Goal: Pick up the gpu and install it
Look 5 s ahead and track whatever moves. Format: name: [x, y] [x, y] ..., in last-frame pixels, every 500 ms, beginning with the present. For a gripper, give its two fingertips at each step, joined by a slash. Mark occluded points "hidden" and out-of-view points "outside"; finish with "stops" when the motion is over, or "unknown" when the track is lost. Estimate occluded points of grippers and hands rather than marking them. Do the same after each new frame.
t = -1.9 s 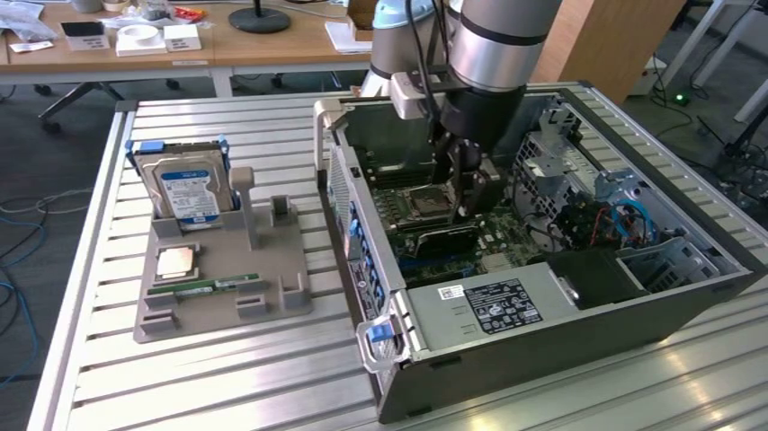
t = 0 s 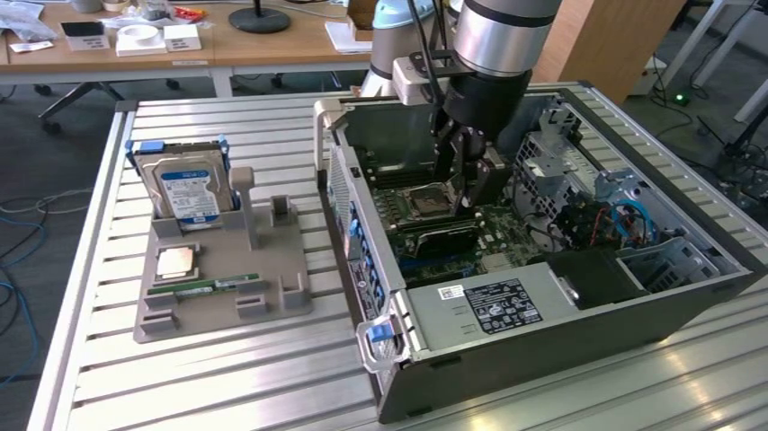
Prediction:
gripper: [440, 172]/[458, 210] [441, 174]/[457, 208] [443, 183]/[453, 203] [446, 190]/[449, 196] [448, 193]/[448, 193] [448, 193]/[448, 193] [446, 198]/[446, 198] [444, 203]/[445, 203] [443, 207]/[443, 208] stops

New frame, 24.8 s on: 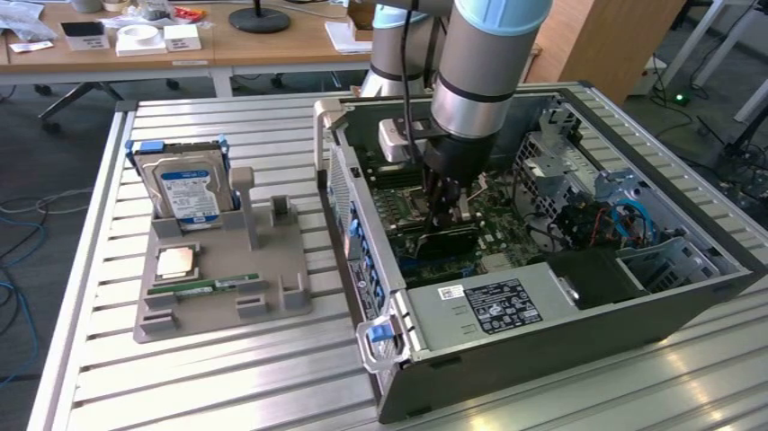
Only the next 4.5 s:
gripper: [432, 224]/[432, 225] [433, 221]/[433, 222] [435, 218]/[435, 219] [437, 216]/[437, 216] [438, 215]/[439, 215] [439, 212]/[440, 213] [441, 210]/[441, 210] [442, 206]/[442, 206] stops

